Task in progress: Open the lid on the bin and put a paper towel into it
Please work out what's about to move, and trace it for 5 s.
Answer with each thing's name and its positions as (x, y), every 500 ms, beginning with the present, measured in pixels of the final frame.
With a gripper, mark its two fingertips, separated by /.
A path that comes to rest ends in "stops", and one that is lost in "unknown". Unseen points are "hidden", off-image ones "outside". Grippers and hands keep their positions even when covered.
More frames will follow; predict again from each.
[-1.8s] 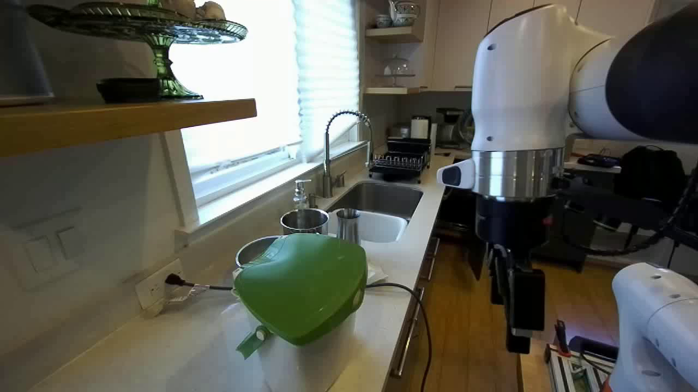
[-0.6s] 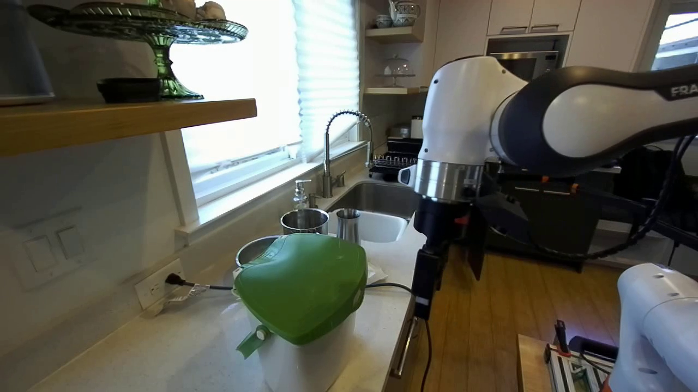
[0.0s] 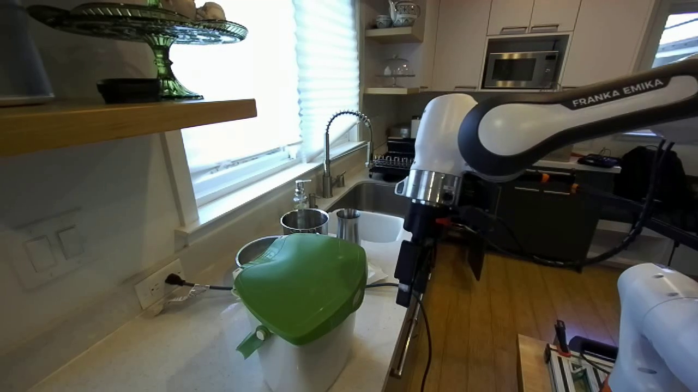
green bin lid: (302, 285) (302, 285) (302, 285) (302, 285) (302, 285) (302, 285) (302, 285) (300, 282) (297, 277) (292, 258) (280, 245)
gripper: (419, 292)/(404, 306) (409, 301)/(396, 303) (405, 302)/(391, 302) (388, 296)/(374, 288) (381, 298)/(364, 284) (375, 310)/(356, 292) (365, 311)/(347, 287) (361, 306)/(343, 279) (357, 296)/(340, 268) (343, 264)/(329, 238) (335, 242)/(319, 223)

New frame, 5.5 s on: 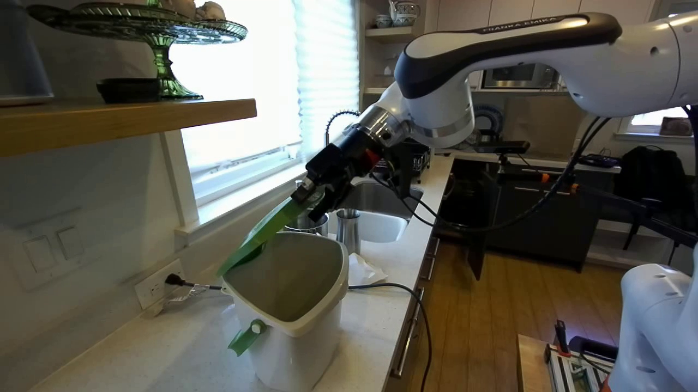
green bin lid: (266, 231) (255, 223) (247, 217) (242, 215) stops
gripper: (312, 221)/(297, 205) (289, 204)/(275, 188) (272, 192)/(259, 177) (259, 187)/(247, 172) (253, 184)/(242, 169) (265, 186)/(252, 174) (316, 181)/(301, 179) (381, 186)/(369, 191) (388, 191)/(376, 196) (387, 191)/(372, 200) (397, 222)/(380, 232)

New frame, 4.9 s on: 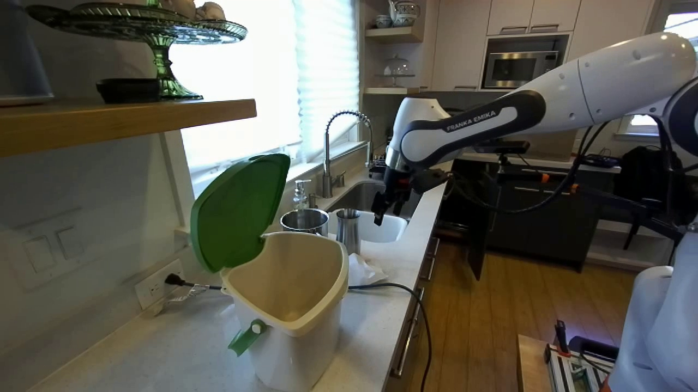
white paper towel: (363, 272) (363, 272) (363, 272) (363, 272) (364, 272) (366, 254) (368, 222) (351, 219) (325, 242) (306, 288) (297, 319)
gripper: (395, 214)/(379, 224) (397, 243)/(379, 252) (390, 257)/(371, 266) (379, 264)/(365, 271) (372, 271)/(369, 272) (369, 254)/(369, 254) (374, 213)/(374, 213) (359, 206)/(359, 207) (334, 229)/(334, 230) (325, 210)/(326, 222) (325, 169)/(326, 184)

